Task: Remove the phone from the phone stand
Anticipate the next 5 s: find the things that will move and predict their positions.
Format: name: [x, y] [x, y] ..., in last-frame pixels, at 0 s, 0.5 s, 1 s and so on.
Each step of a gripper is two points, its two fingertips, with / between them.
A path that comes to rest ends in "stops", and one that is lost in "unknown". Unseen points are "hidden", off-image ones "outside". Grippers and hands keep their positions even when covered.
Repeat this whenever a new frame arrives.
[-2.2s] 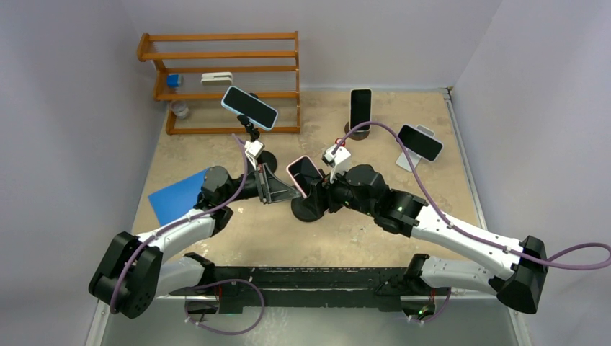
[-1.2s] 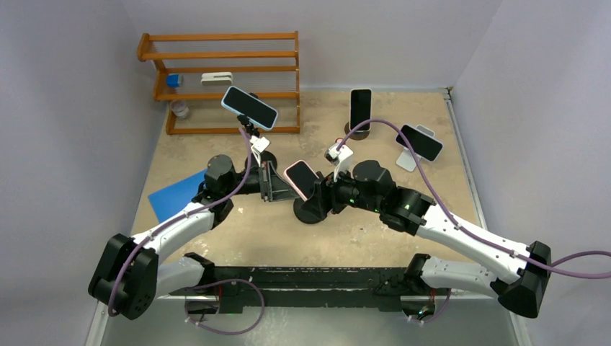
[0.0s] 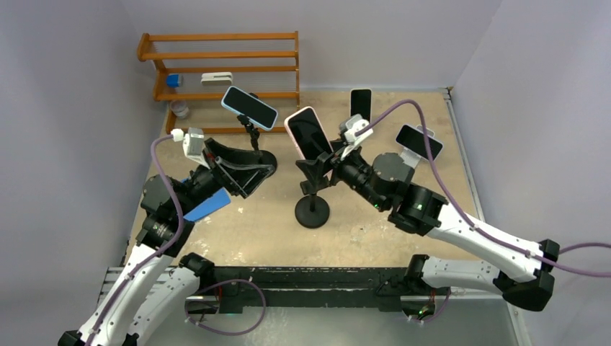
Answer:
pink-cased phone: [309, 136] [294, 138] [295, 137] [290, 142] [285, 148] [284, 149] [284, 149] [280, 152] [264, 166] [261, 197] [270, 216]
robot's left gripper: [263, 152]/[273, 164] [269, 138]/[281, 150] [267, 135]/[279, 149] [268, 136]/[276, 151] [278, 137]/[282, 143] [282, 143]/[285, 146] [284, 147]/[284, 148] [277, 149]/[278, 150] [261, 157]/[262, 158] [256, 191]/[258, 191] [269, 214]/[271, 214]
robot's right gripper: [298, 159]/[320, 143] [279, 157]/[305, 142] [279, 154]/[306, 142] [279, 158]/[306, 145] [270, 168]/[296, 154] [272, 165]/[299, 152] [273, 165]/[300, 153] [262, 173]/[295, 155] [283, 187]/[309, 162] [296, 198]/[321, 173] [304, 193]/[330, 171]

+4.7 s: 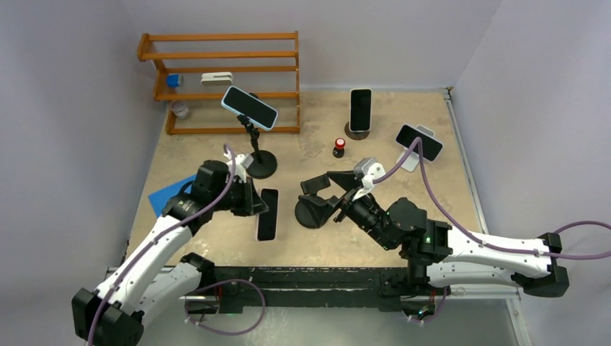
robot's left gripper: [266, 208]/[268, 208] [272, 213]/[273, 213] [272, 211]/[273, 210] [266, 214]/[272, 213] [260, 216]/[269, 213] [255, 216]/[268, 212] [245, 176]/[264, 177] [230, 145]/[251, 151] [227, 153]/[247, 161] stops
robot's right gripper: [300, 195]/[325, 172] [305, 193]/[331, 172] [305, 193]/[330, 173] [305, 193]/[331, 173] [307, 194]/[332, 176] [309, 195]/[334, 177] [308, 200]/[334, 183] [310, 210]/[335, 197] [304, 209]/[327, 200] [306, 195]/[325, 189] [306, 192]/[318, 188]

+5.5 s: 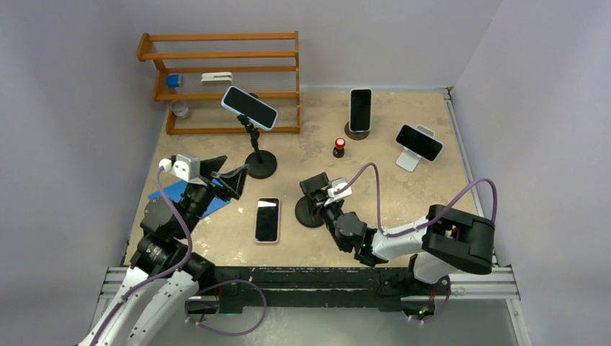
black round-base phone stand: [312, 201] [310, 174] [298, 148] [295, 141] stops
robot's left gripper: [228, 155]/[248, 163] [228, 156]/[248, 164] [225, 156]/[246, 163] [225, 156]/[245, 163] [225, 155]/[245, 163] [225, 155]/[245, 163] [225, 155]/[246, 163] [224, 154]/[247, 160] [229, 138]/[256, 135] [226, 137]/[242, 125] [238, 132]/[246, 121]
robot's right gripper: [306, 190]/[314, 187] [305, 165]/[313, 163] [291, 134]/[300, 132] [290, 128]/[298, 127] [289, 129]/[297, 128] [288, 129]/[304, 127] [291, 136]/[316, 131] [300, 147]/[327, 141] [304, 152]/[329, 144] [308, 163]/[330, 150] [309, 166]/[330, 152]

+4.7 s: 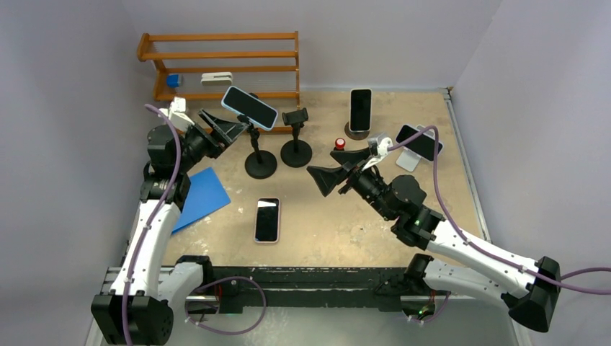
light-blue-cased phone: [249, 108] [249, 108] [249, 108] [249, 108] [250, 108] [250, 108] [251, 108] [249, 109] [247, 113] [251, 118] [259, 125]
black round-base clamp stand: [257, 140] [257, 140] [257, 140] [257, 140] [257, 140] [257, 140] [257, 140] [256, 141] [252, 144] [254, 150] [260, 157]
robot's left gripper: [235, 135]/[245, 125] [239, 130]/[246, 119] [240, 126]/[246, 115] [245, 119]/[250, 110] [246, 117]/[251, 110] [246, 117]/[251, 111] [247, 116]/[251, 112] [247, 116]/[250, 112] [243, 120]/[246, 117] [240, 124]/[243, 120] [247, 127]/[249, 125]
robot's right gripper: [309, 165]/[330, 152] [308, 166]/[329, 152] [312, 164]/[332, 151] [312, 168]/[333, 155] [313, 169]/[333, 156] [314, 170]/[335, 157] [315, 171]/[335, 158] [315, 171]/[336, 158] [315, 171]/[336, 159] [319, 171]/[340, 158] [326, 170]/[348, 158]

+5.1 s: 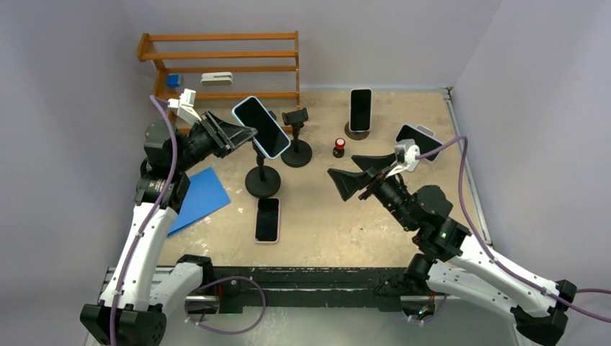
light-blue-cased phone: [261, 127] [289, 149] [297, 158] [305, 166] [311, 174] stops
black round-base clamp stand: [262, 159] [285, 179] [293, 186] [300, 194] [306, 200] stops
robot's left gripper: [253, 131]/[255, 129] [279, 148]/[280, 147] [305, 162]/[306, 161] [307, 167]/[309, 167] [300, 172]/[303, 171] [293, 176]/[298, 175] [271, 168]/[285, 167] [245, 143]/[269, 146] [239, 144]/[264, 151] stops
robot's right gripper: [330, 167]/[352, 155] [345, 160]/[369, 148] [351, 159]/[375, 149] [349, 161]/[372, 150] [342, 162]/[366, 151] [337, 159]/[362, 148] [333, 144]/[362, 138] [328, 130]/[359, 121] [308, 187]/[337, 174] [298, 198]/[328, 185] [297, 190]/[329, 178]

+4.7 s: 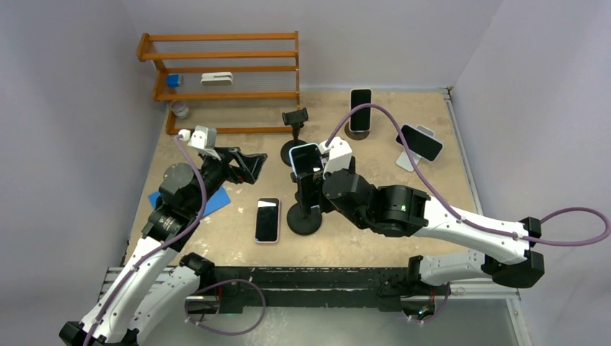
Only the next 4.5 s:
robot's left gripper: [240, 147]/[265, 154] [241, 148]/[266, 155] [240, 148]/[265, 155] [241, 149]/[266, 156] [243, 150]/[267, 159] [250, 153]/[272, 164] [254, 156]/[274, 168] [277, 165]/[289, 175] [291, 172]/[297, 175] [295, 175]/[298, 177]

